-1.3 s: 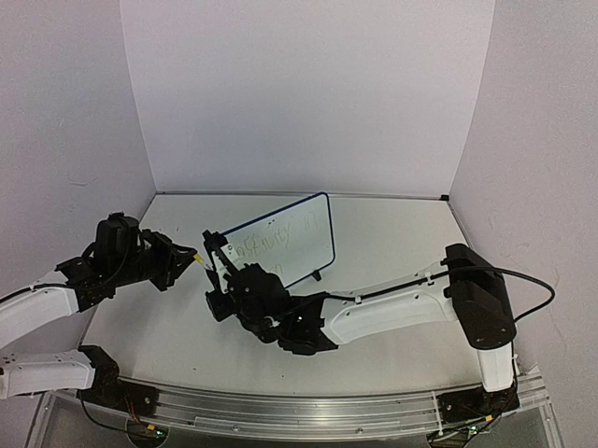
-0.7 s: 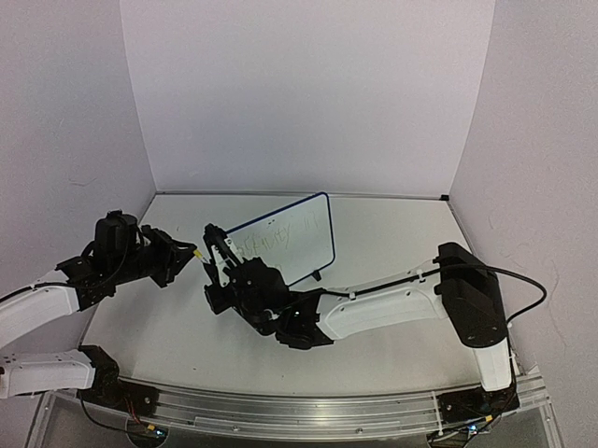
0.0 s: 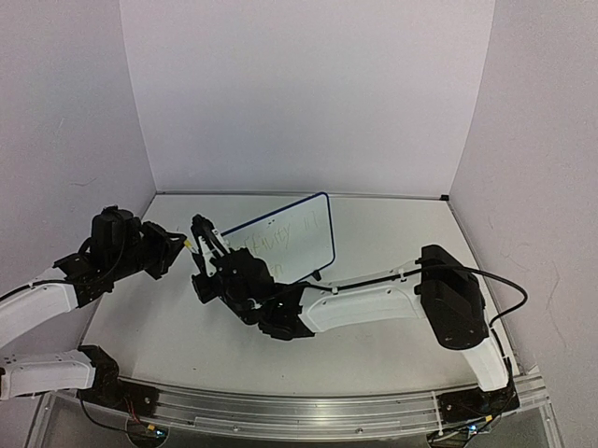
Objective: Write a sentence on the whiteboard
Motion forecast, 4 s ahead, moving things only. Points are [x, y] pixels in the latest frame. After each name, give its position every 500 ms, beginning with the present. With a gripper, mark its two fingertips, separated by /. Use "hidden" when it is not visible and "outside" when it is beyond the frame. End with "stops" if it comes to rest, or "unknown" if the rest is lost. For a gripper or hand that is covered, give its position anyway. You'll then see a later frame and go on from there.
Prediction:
white marker with yellow cap: [200, 258] [196, 255] [210, 256] [210, 255] [207, 251] [197, 249] [198, 259] [209, 280] [221, 285]
left gripper: [187, 237]/[183, 245] [182, 234]/[178, 243] [196, 213]/[185, 237] [202, 224]/[190, 248] [203, 235]/[197, 248] [195, 230]/[187, 238] [198, 243]/[192, 245] [212, 263]/[204, 264] [209, 253]/[177, 257]
right gripper: [193, 255]/[201, 253] [188, 252]/[196, 249] [205, 253]/[212, 251] [204, 252]/[212, 250] [200, 251]/[209, 249] [219, 256]/[238, 261] [312, 216]/[327, 216] [391, 213]/[403, 209] [423, 215]/[432, 211]

